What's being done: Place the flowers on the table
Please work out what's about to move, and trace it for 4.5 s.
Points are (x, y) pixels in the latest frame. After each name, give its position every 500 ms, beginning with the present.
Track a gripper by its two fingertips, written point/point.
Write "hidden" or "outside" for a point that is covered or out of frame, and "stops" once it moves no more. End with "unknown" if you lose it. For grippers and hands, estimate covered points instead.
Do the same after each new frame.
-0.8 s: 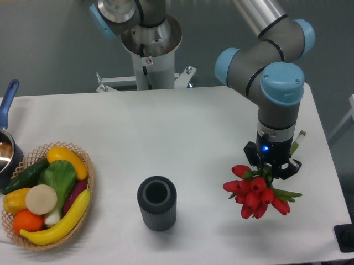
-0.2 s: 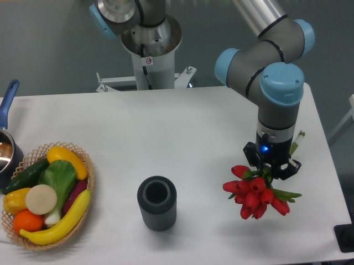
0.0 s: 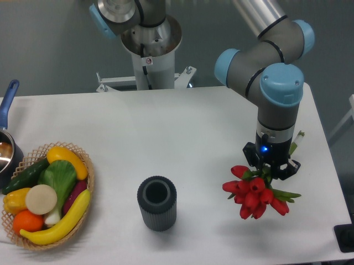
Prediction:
red tulip bouquet: (261, 185) (254, 188) (243, 190) (228, 185) (219, 183) (214, 183) (208, 181) (205, 179) stops
gripper: (270, 180)/(266, 178) (263, 183)/(259, 181) (252, 185)/(248, 183) (234, 180)/(230, 177) (227, 179)/(221, 176) (227, 179)/(219, 174) (235, 180)/(212, 166) (249, 176)/(223, 162) (249, 174)/(224, 157) (270, 159)/(243, 145)

